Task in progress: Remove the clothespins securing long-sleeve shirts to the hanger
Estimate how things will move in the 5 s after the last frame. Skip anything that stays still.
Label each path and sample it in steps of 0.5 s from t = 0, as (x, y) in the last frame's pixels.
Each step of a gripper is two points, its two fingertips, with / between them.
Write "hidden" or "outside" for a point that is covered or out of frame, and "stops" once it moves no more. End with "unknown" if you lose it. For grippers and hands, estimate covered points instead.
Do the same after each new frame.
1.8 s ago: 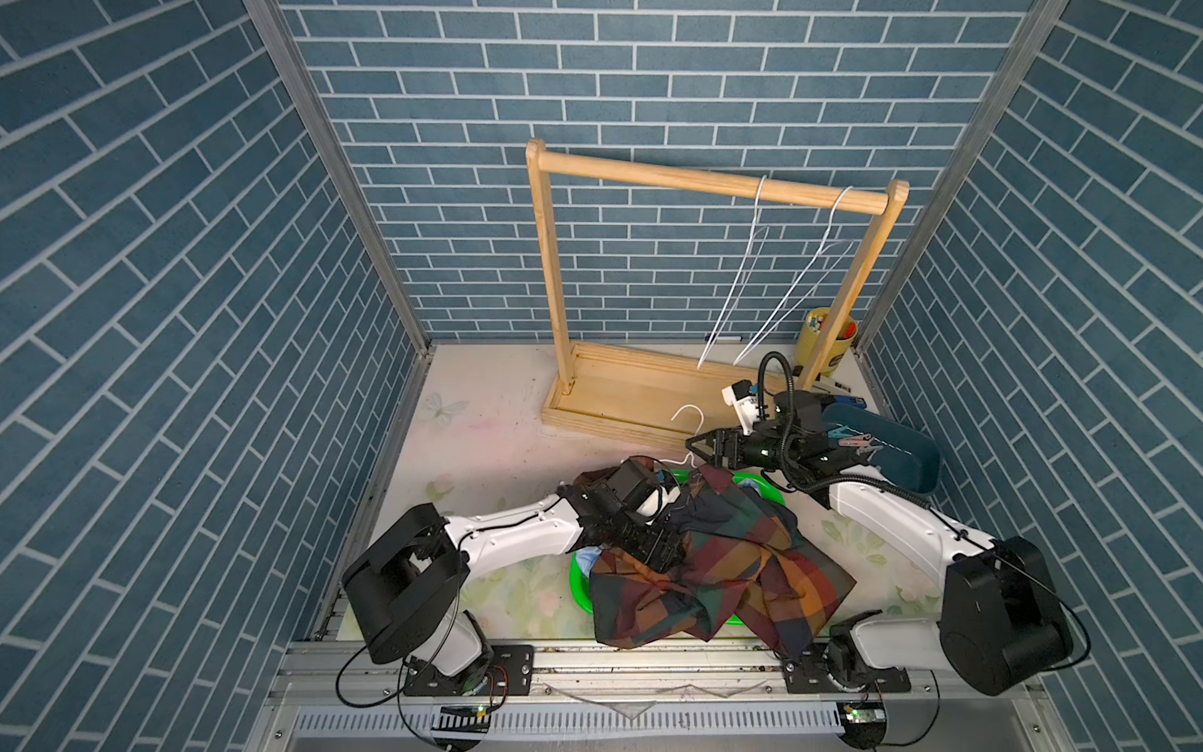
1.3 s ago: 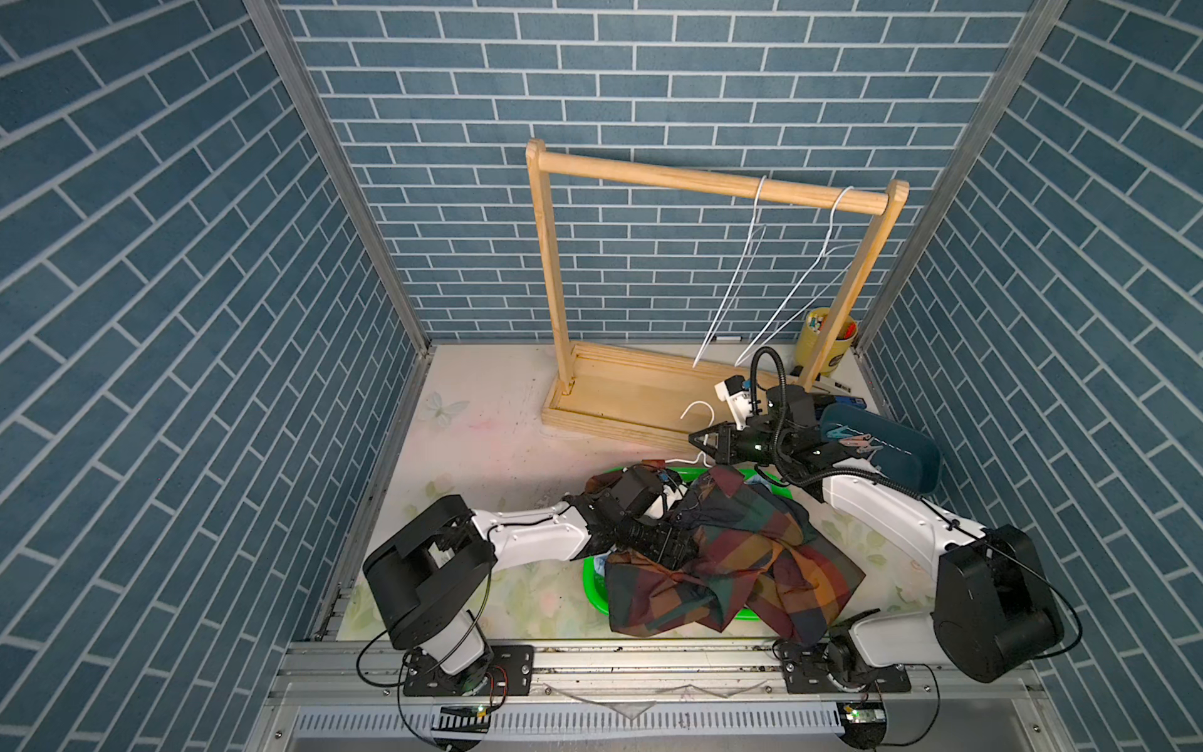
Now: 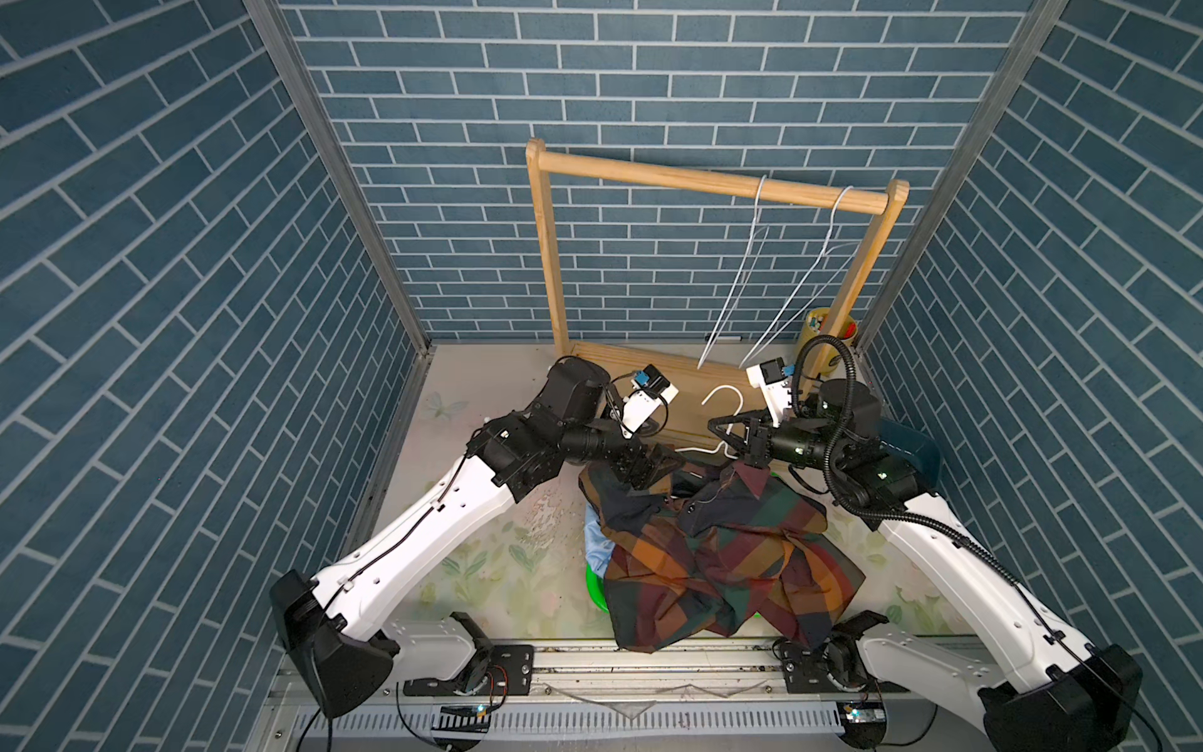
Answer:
plaid long-sleeve shirt: (722, 553) (720, 551) (719, 550) (718, 549) (718, 549) (715, 548) (711, 546) (709, 545) (708, 545) stops
white wire hanger: (716, 466) (716, 463) (715, 461) (713, 459) (711, 459) (703, 468) (694, 470) (690, 466) (688, 466) (679, 465) (661, 462)
robot's left gripper: (658, 427)/(684, 461) (683, 428)/(703, 457) (708, 431)/(722, 452) (715, 433)/(725, 448) (723, 440)/(724, 441) (715, 452)/(716, 454) (693, 447)/(694, 449) (693, 443)/(694, 445) (692, 444)/(693, 446) (688, 447)/(690, 449) (675, 448)/(676, 450)
robot's right gripper: (709, 425)/(710, 424) (711, 420)/(711, 419) (707, 420)/(708, 419) (706, 417)/(707, 417) (706, 415)/(707, 415) (720, 407)/(744, 399) (753, 445)/(789, 445) (703, 469)/(740, 464) (693, 455)/(728, 450) (717, 456)/(718, 456) (739, 461)/(740, 461)

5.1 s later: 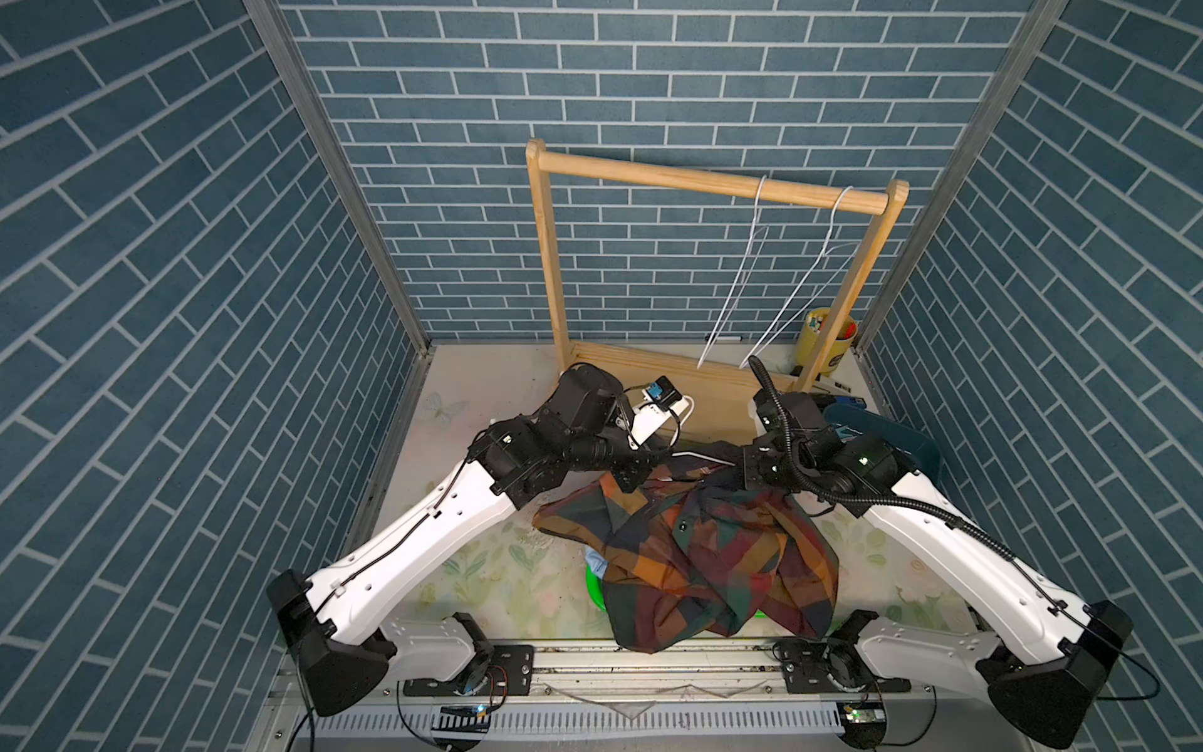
white wire hanger: (656, 462) (643, 461) (638, 461) (636, 458) (632, 453) (650, 437) (681, 422) (701, 436) (717, 463) (727, 481) (725, 479)
robot's left gripper: (669, 449)/(671, 452) (645, 440)/(647, 442) (640, 445)/(642, 447) (631, 440)/(632, 442) (621, 440)/(623, 441) (633, 410)/(635, 411) (671, 400)/(673, 401) (695, 406)/(696, 407) (716, 437)/(717, 439) (715, 451)/(715, 453) (713, 450)/(714, 452)
robot's right gripper: (743, 464)/(744, 464) (741, 465)/(741, 465) (745, 457)/(746, 457) (750, 457)/(751, 457) (754, 458)/(755, 458) (751, 466)/(751, 467) (736, 496)/(743, 498) (788, 464)/(824, 465) (733, 450)/(758, 436) (720, 455)/(733, 442) (717, 456)/(727, 446)

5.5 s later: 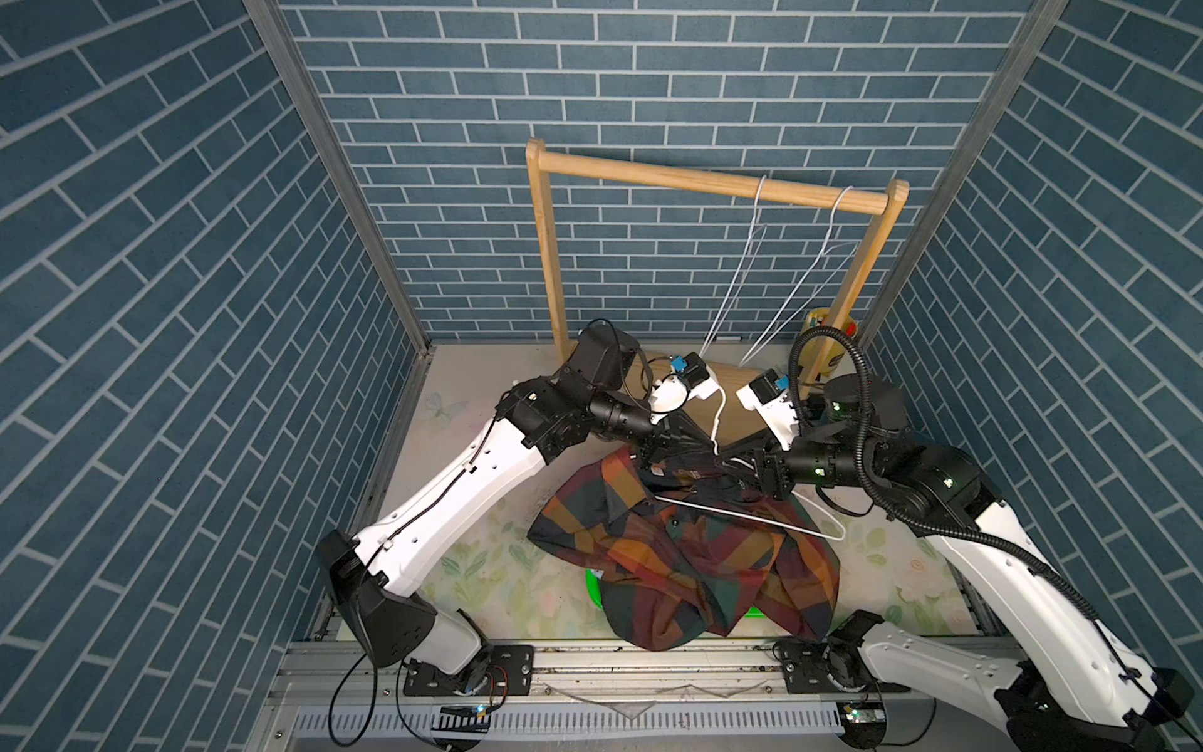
plaid long-sleeve shirt: (694, 541) (695, 540) (696, 540) (697, 540) (704, 541) (714, 543) (724, 546) stops
white wire hanger: (724, 478) (727, 481) (741, 489) (771, 502) (746, 411) (708, 315) (705, 273) stops
robot's left gripper: (711, 443)/(711, 445) (709, 444)/(709, 446) (698, 426)/(707, 452) (603, 384)/(631, 407) (599, 501)/(629, 519) (634, 536)/(662, 556) (647, 542)/(674, 564) (650, 545)/(677, 567) (651, 546)/(678, 567) stops
robot's right gripper: (715, 461)/(722, 454) (715, 459)/(715, 459) (723, 466)/(723, 466) (770, 475)/(771, 475) (760, 391)/(761, 390) (701, 283)/(703, 283) (704, 248)/(705, 248) (710, 239)/(711, 239) (683, 244)/(709, 248) (715, 231)/(770, 237) (857, 411)/(921, 422)

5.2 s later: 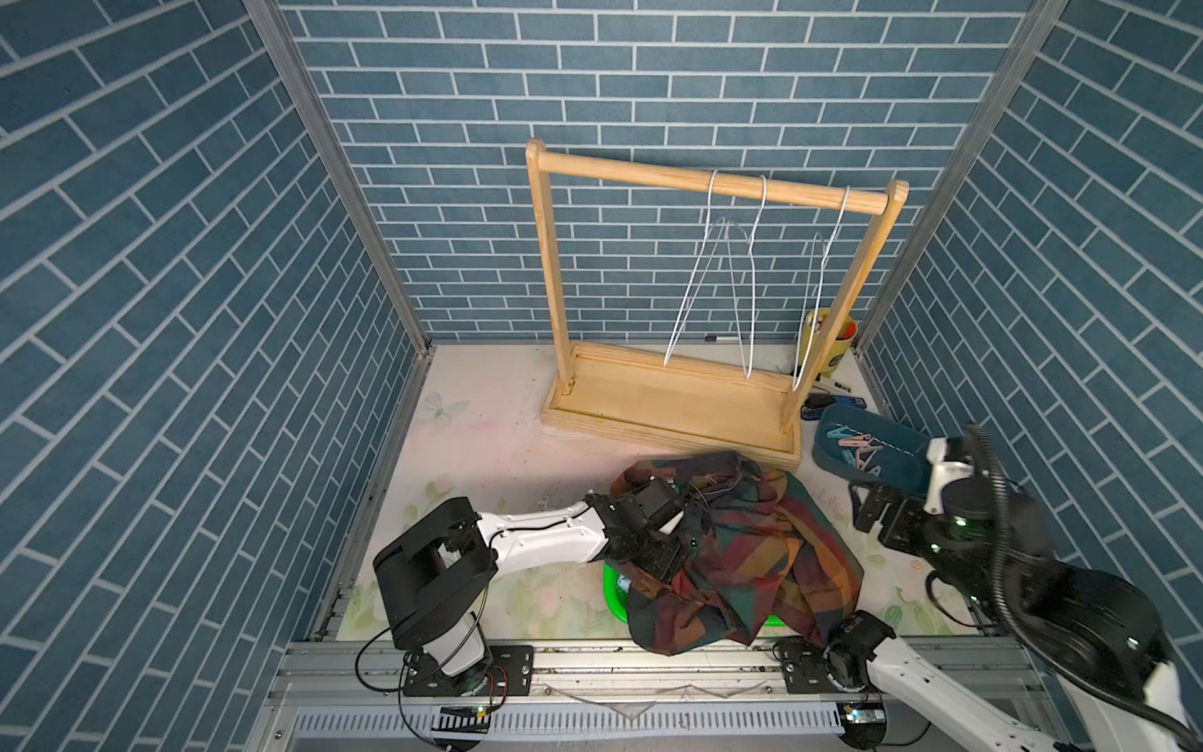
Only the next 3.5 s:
plaid long-sleeve shirt: (729, 549) (727, 549) (701, 521) (694, 503) stops
green plastic basket: (712, 555) (710, 555) (705, 534) (705, 517) (701, 508) stops
robot's left gripper: (657, 552)/(684, 570) (654, 549)/(682, 564) (647, 535)/(676, 548) (645, 515)/(674, 523) (631, 490)/(674, 510) (564, 432)/(615, 446) (431, 464)/(487, 453) (439, 464)/(487, 453)
robot's right gripper: (848, 483)/(906, 501) (759, 549)/(804, 565) (701, 509)/(739, 525) (675, 484)/(710, 499) (716, 460)/(759, 476) (799, 457)/(853, 471) (856, 471)/(913, 494) (843, 460)/(891, 481)

